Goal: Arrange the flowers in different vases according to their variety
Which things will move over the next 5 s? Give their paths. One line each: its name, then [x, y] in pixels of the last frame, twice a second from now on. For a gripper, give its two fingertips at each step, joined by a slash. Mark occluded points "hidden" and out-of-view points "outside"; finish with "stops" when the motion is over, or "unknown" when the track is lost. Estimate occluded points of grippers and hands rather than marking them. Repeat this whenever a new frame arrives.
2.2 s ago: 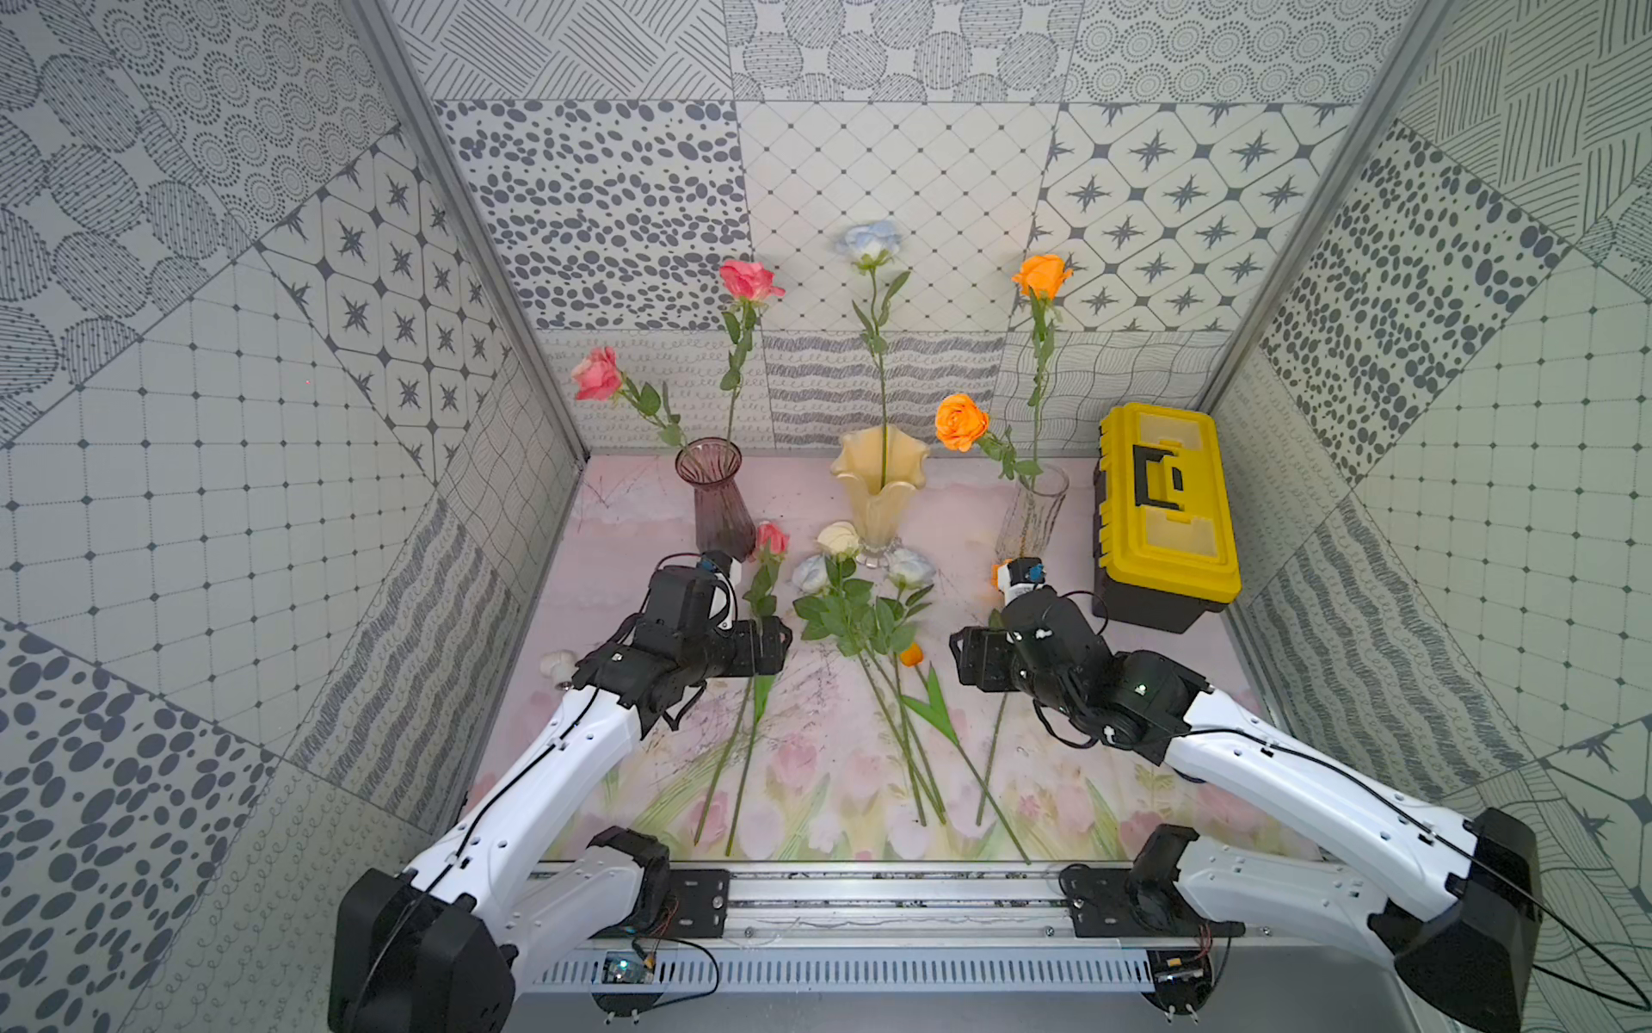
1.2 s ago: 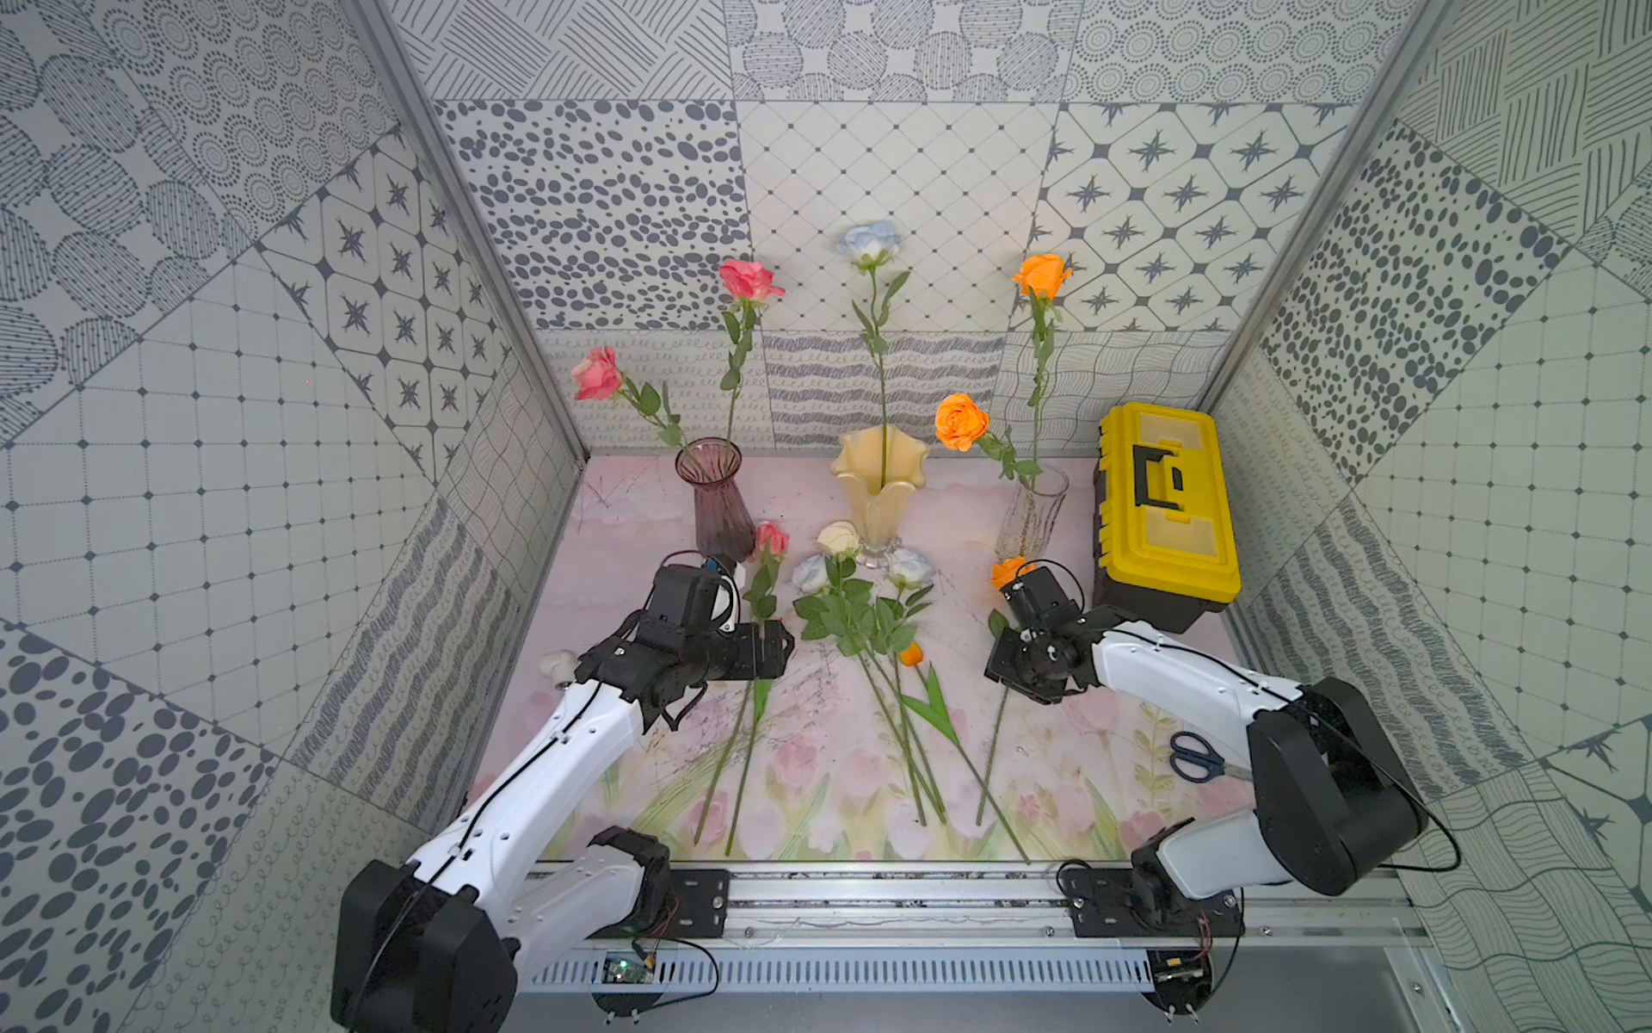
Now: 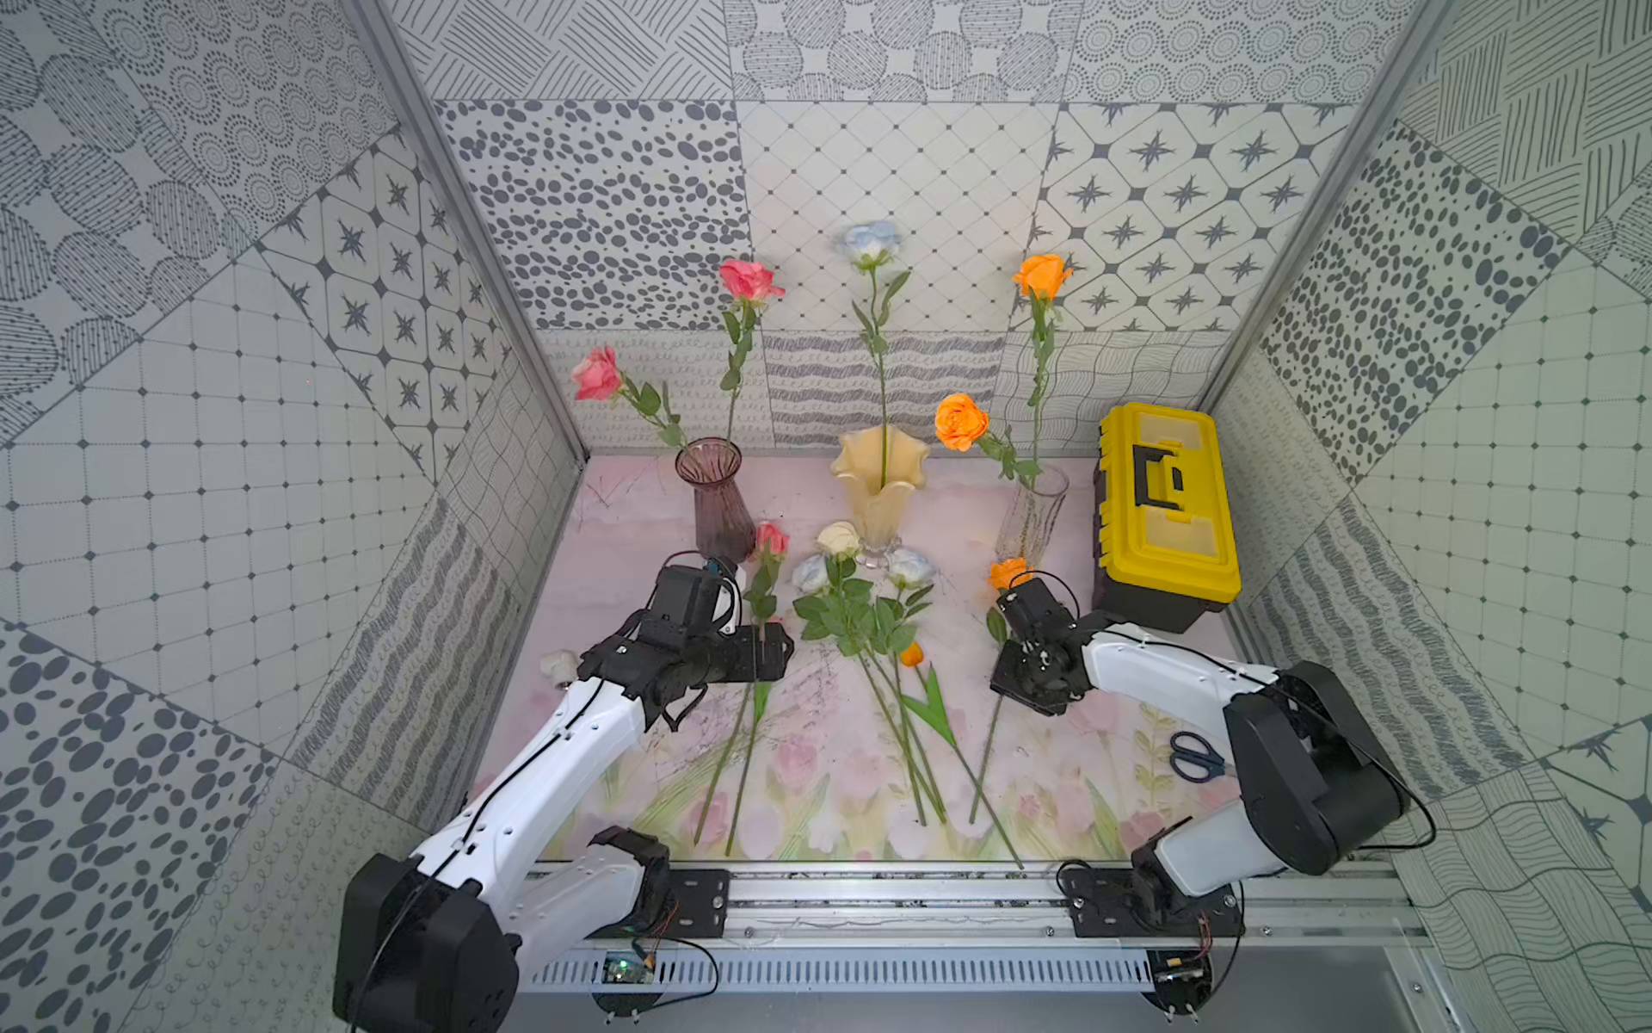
orange rose: [1001, 666] [999, 666] [1069, 548] [1139, 430] [1156, 368] [1137, 344] [1119, 320] [1082, 369] [1040, 436] stops
robot's right gripper: [998, 684]/[1025, 697] [999, 675]/[1002, 676] [1022, 618]/[1027, 620] [1115, 515]/[1120, 516] [1130, 365]/[1136, 367] [1108, 357]/[1113, 358] [1103, 352]/[1108, 353] [1111, 338]/[1116, 340] [1040, 407]/[1088, 417] [1036, 457]/[1087, 469] [986, 586]/[1028, 588]

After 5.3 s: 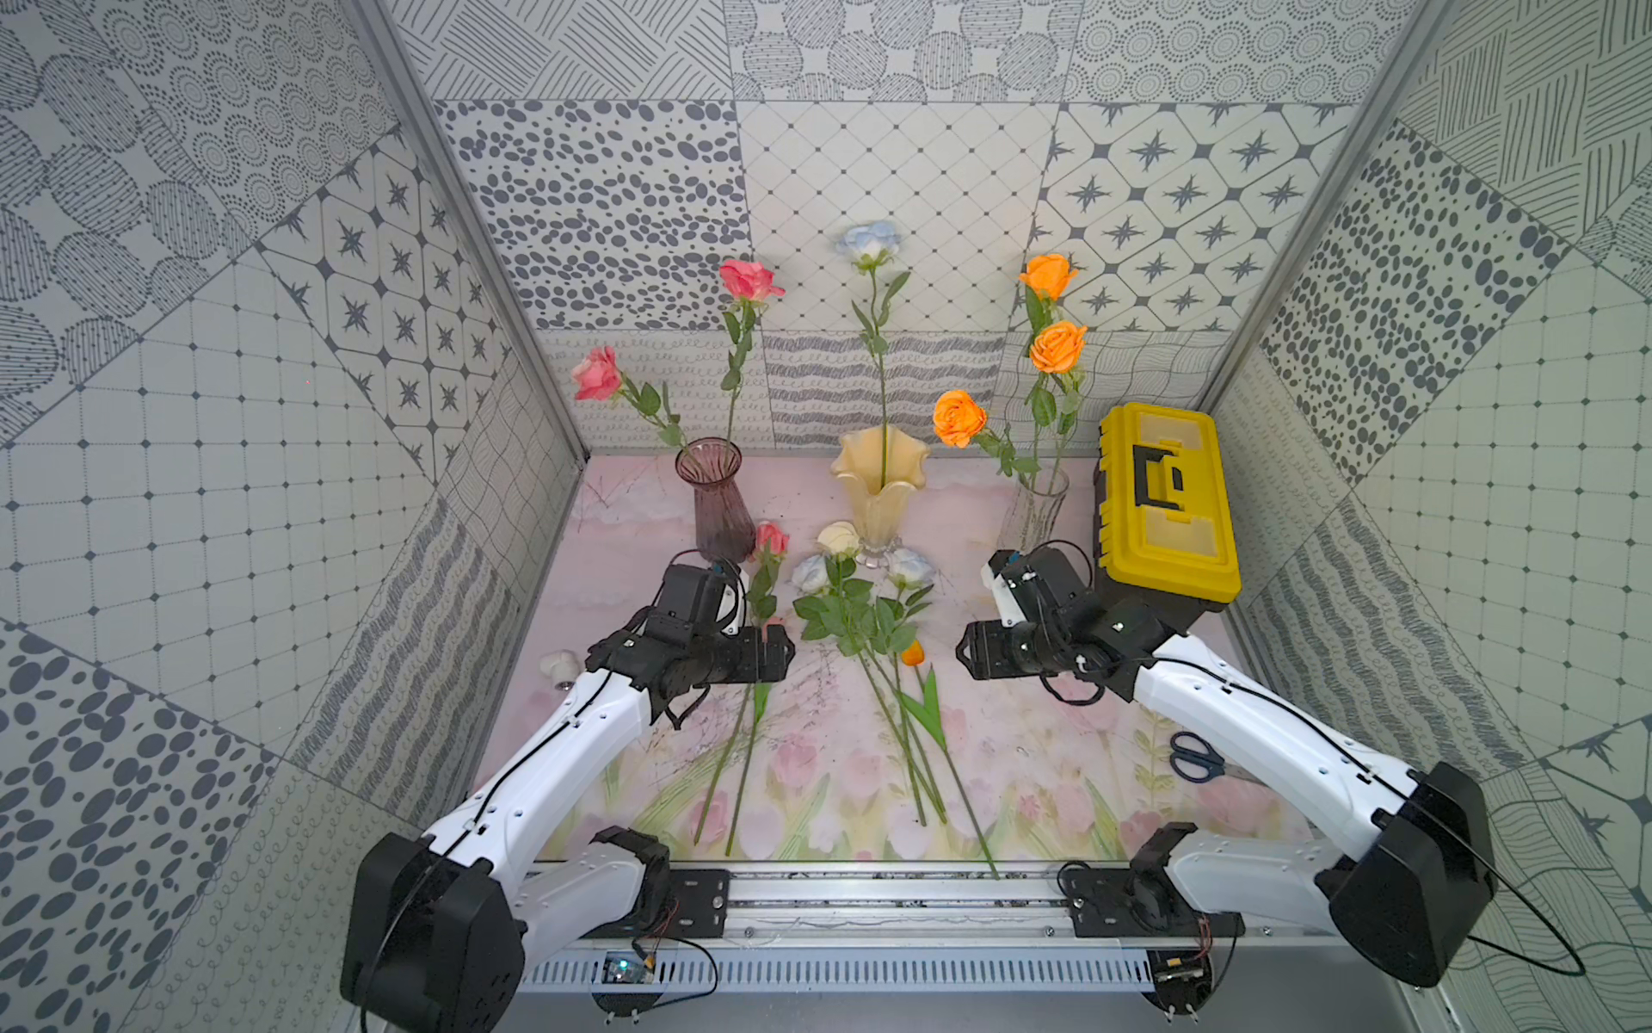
orange tulip: [939, 739] [939, 739] [939, 739] [943, 740] [966, 715] [1033, 606] [1119, 453] [1143, 362] [1103, 369] [1068, 445] [1064, 465]
robot's right gripper: [956, 655]/[994, 652] [944, 749]/[977, 739] [949, 778]/[973, 770] [951, 776]/[962, 772] [965, 759]/[969, 759] [1003, 656]/[1007, 656] [1100, 516]/[1105, 517] [1124, 402]/[1128, 403] [1083, 404]/[1087, 405] [1044, 430]/[1086, 439] [1015, 462]/[1067, 469]

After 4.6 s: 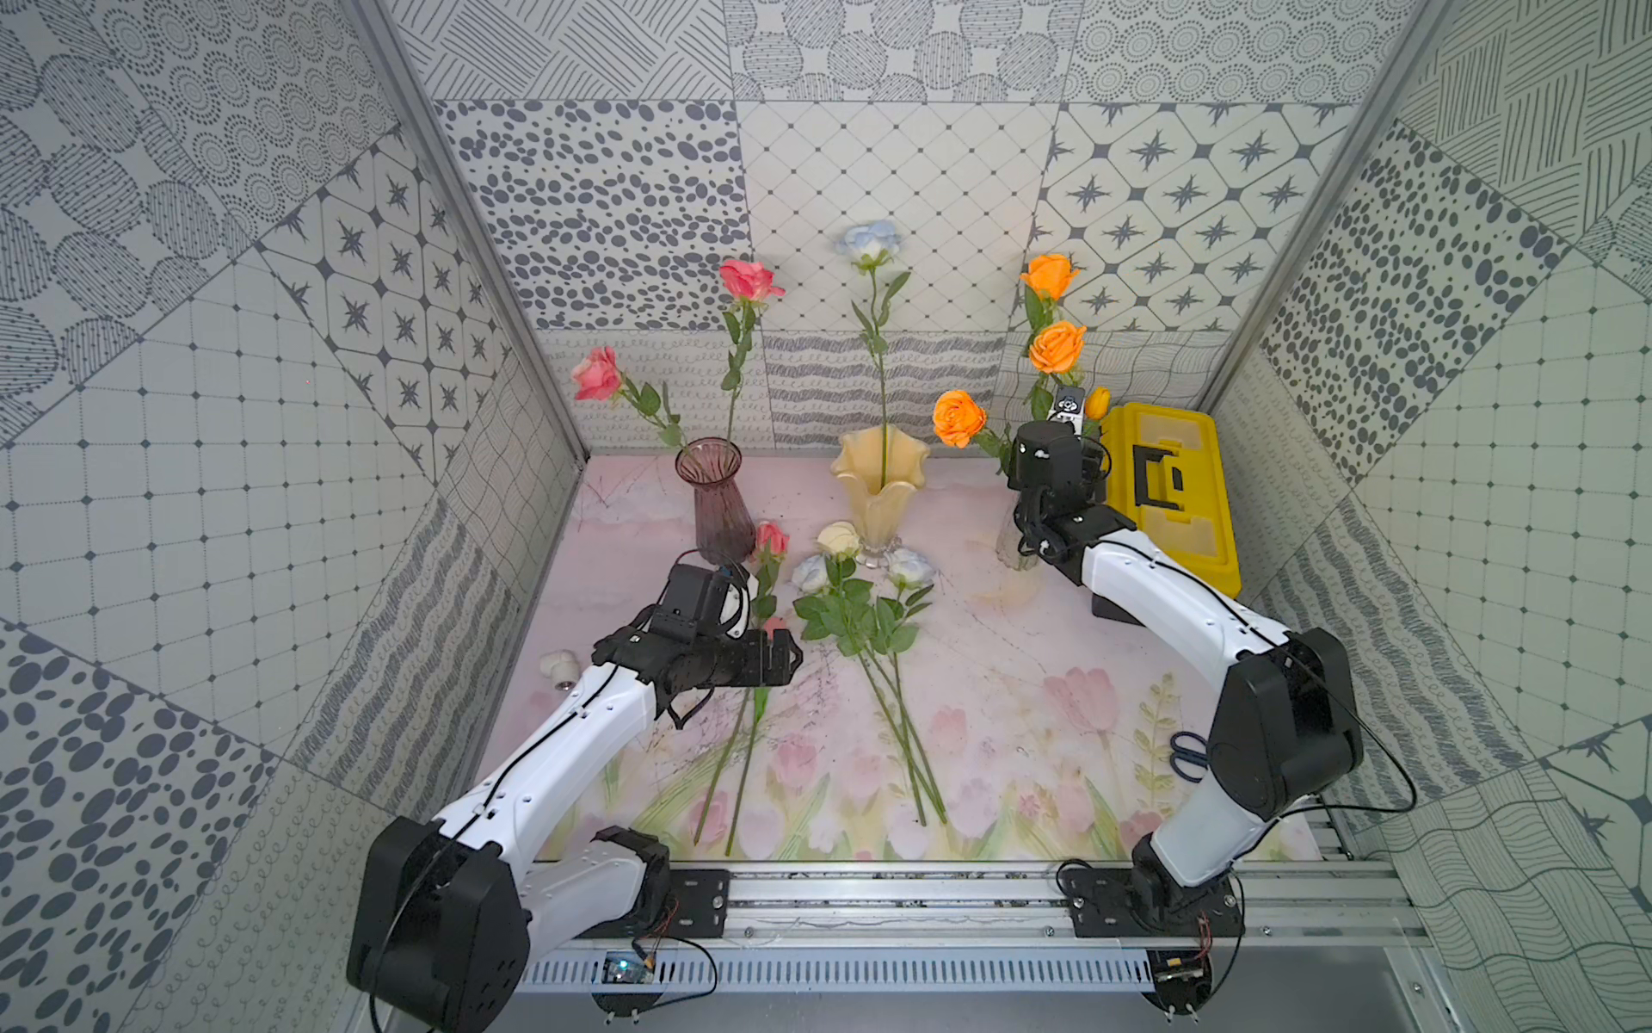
pink tulip: [756, 718] [756, 718] [756, 718] [756, 718] [756, 718] [758, 715] [768, 669] [774, 545] [756, 396] [725, 350] [722, 413]
robot's left gripper: [742, 660]/[800, 658] [736, 663]/[794, 661] [740, 694]/[787, 698] [740, 729]/[775, 730] [742, 748]/[764, 749] [760, 752]/[761, 752] [764, 709]/[765, 709] [778, 608]/[780, 609] [757, 446]/[759, 446] [715, 375]/[717, 376] [704, 438]/[728, 442]
robot's right gripper: [1035, 437]/[1083, 446] [1010, 481]/[1062, 488] [1002, 543]/[1052, 550] [1015, 559]/[1063, 569] [1023, 566]/[1068, 577] [1025, 572]/[1070, 583] [1013, 597]/[1062, 609] [994, 619]/[1047, 634] [988, 626]/[1040, 643] stops

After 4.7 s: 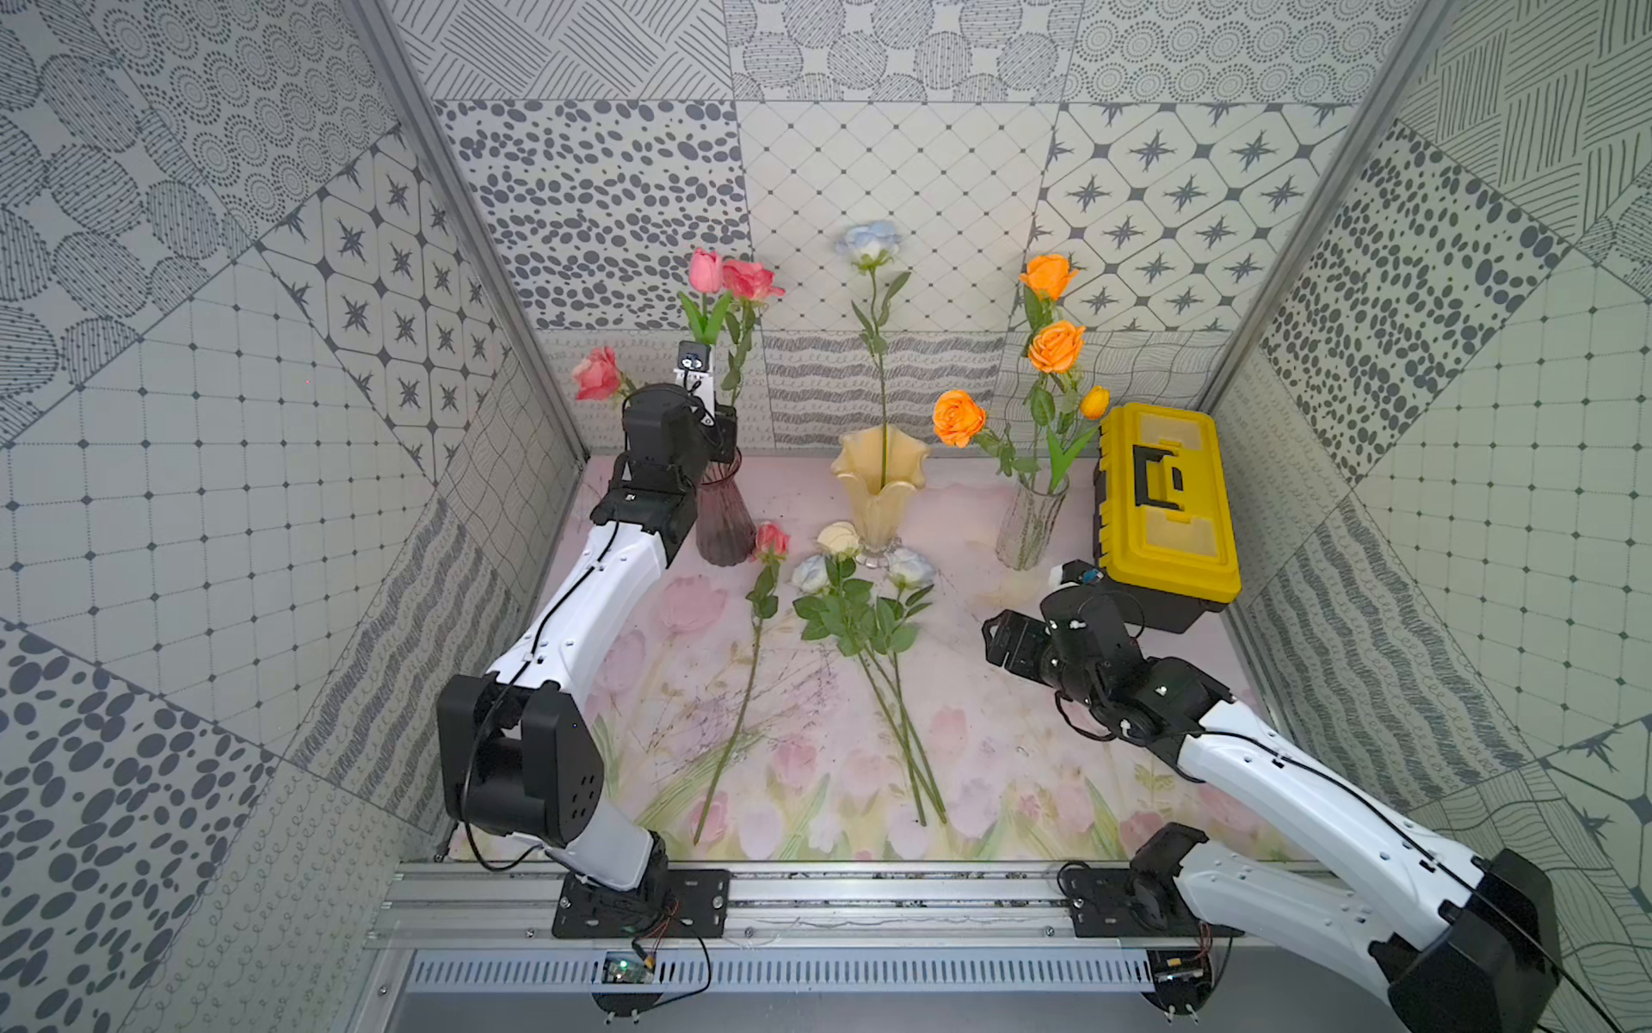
pink tulip: [710, 356] [733, 462] stops
pink rose: [751, 653] [751, 653] [751, 653] [751, 653] [751, 653] [751, 653] [751, 653] [749, 646] [757, 583] [761, 441] [730, 275]
robot's left gripper: [710, 395]/[712, 395] [684, 444]/[731, 447] [696, 475]/[752, 482] [737, 598]/[783, 611] [739, 653]/[772, 662] [735, 663]/[760, 667] [753, 658]/[766, 659] [758, 656]/[760, 657] [762, 599]/[764, 599] [766, 499]/[769, 499] [743, 339]/[746, 340]

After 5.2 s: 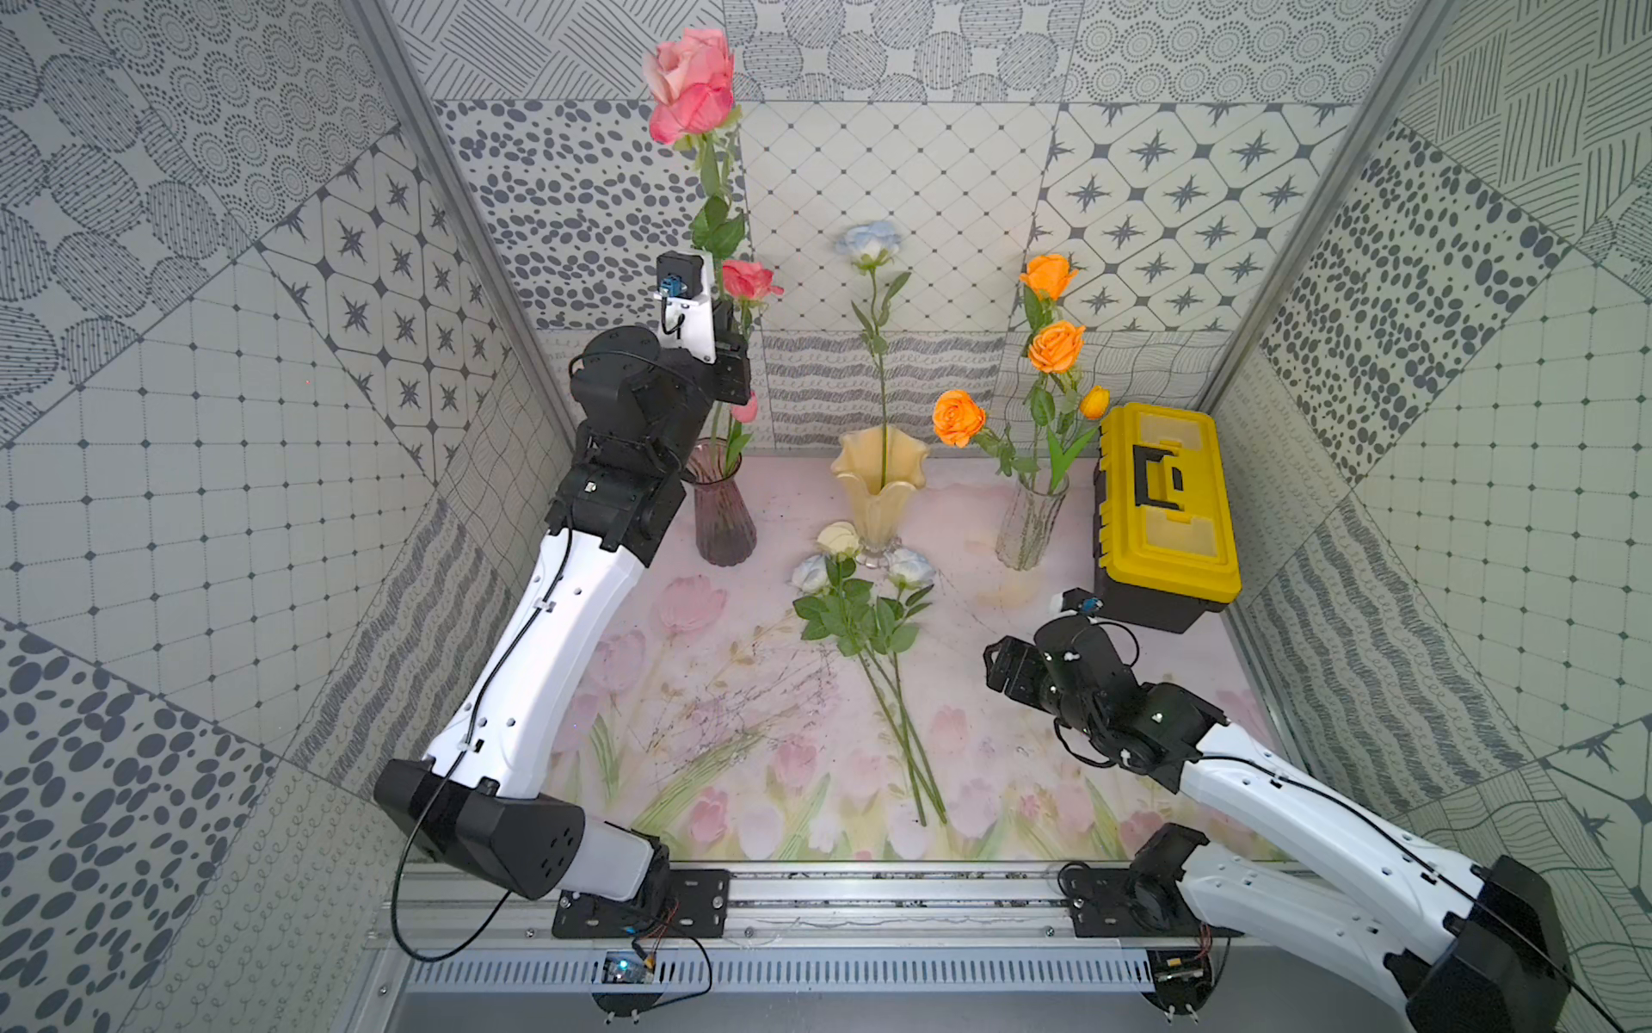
pink rose: [713, 220] [697, 284] [701, 366] [715, 418] [731, 467] [767, 452] stops
cream rose: [875, 648] [875, 648] [875, 648] [875, 648] [875, 648] [875, 648] [875, 648] [875, 648] [875, 648] [875, 648] [865, 603]
robot's left gripper: [724, 304]/[727, 304] [707, 334]/[710, 334] [678, 391]/[743, 392] [667, 410]/[739, 410] [677, 485]/[748, 487] [683, 555]/[752, 558] [691, 623]/[757, 621] [700, 644]/[764, 640] stops
robot's right gripper: [986, 652]/[1037, 671] [987, 651]/[1037, 670] [986, 652]/[1037, 671] [967, 651]/[1018, 667] [919, 664]/[969, 668] [884, 671]/[933, 667] [860, 690]/[892, 681] [865, 714]/[888, 704] [864, 713]/[883, 704] [875, 708]/[880, 706] [878, 659]/[883, 657]

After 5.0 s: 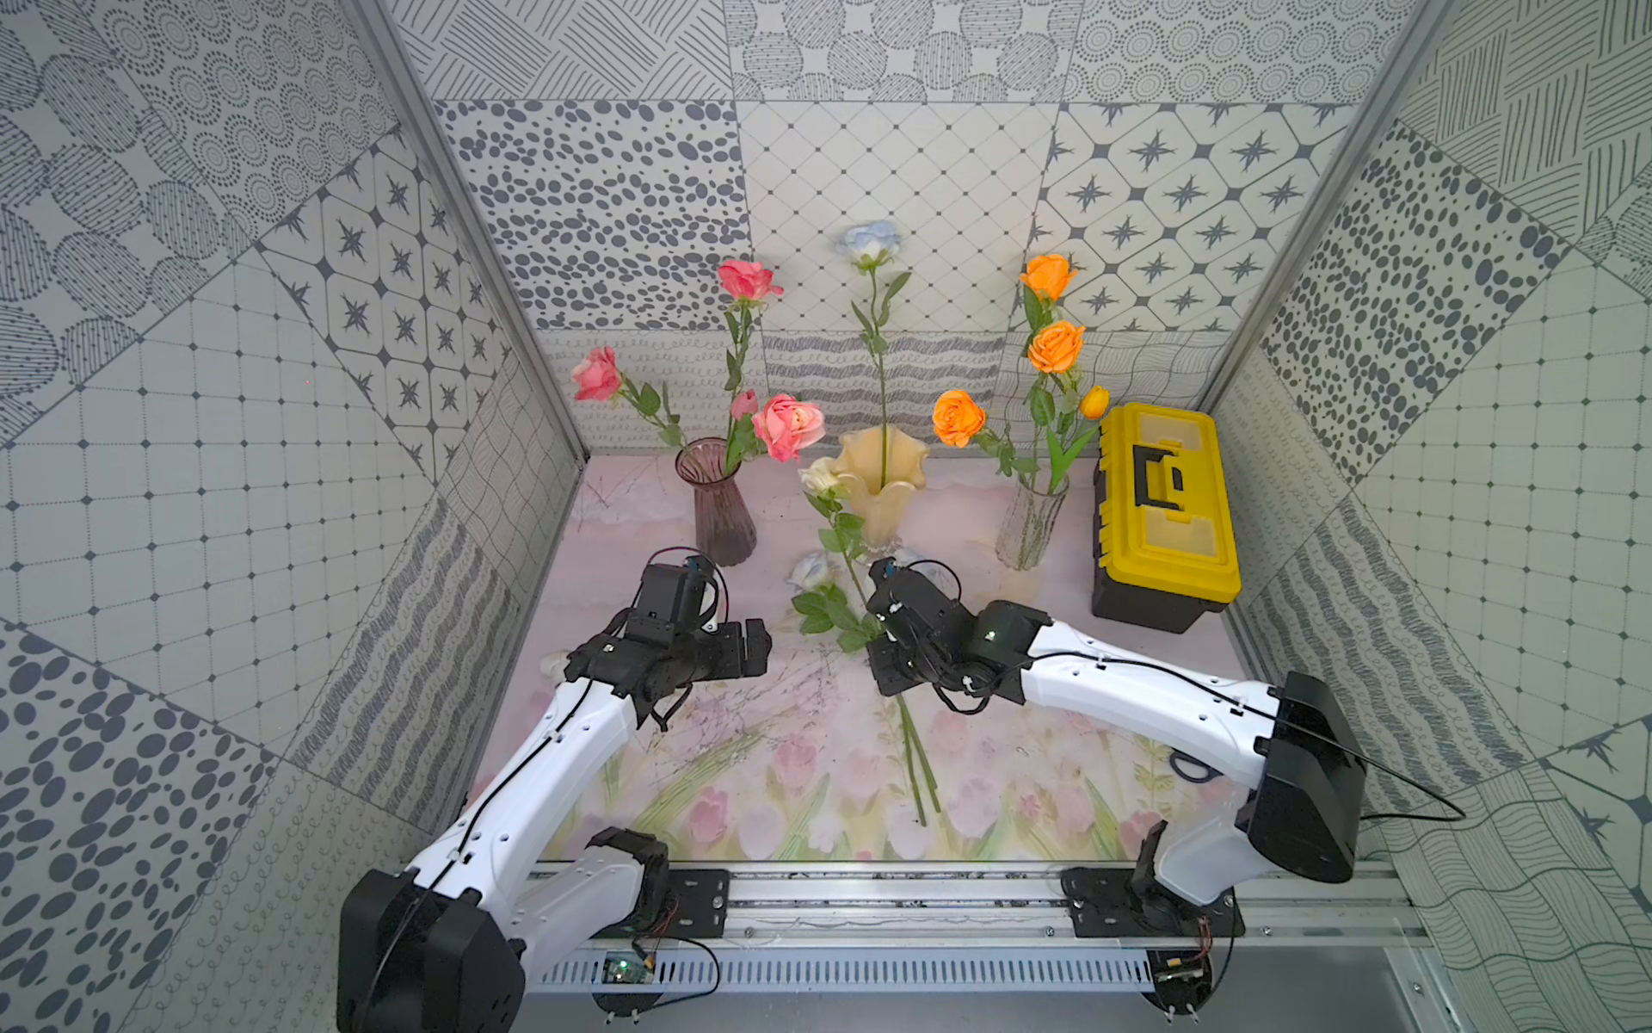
cream rose: [865, 599] [866, 474] [921, 244] [875, 227] [877, 334] [892, 371] stops
robot's left gripper: [705, 648]/[768, 643] [706, 649]/[769, 643] [716, 654]/[777, 648] [731, 661]/[789, 654] stops
robot's right gripper: [878, 656]/[883, 654] [880, 566]/[885, 564] [892, 383]/[898, 382] [854, 343]/[859, 342] [839, 396]/[888, 386] [855, 420]/[911, 407] [874, 562]/[922, 542] [867, 642]/[908, 620] [862, 687]/[898, 668] stops

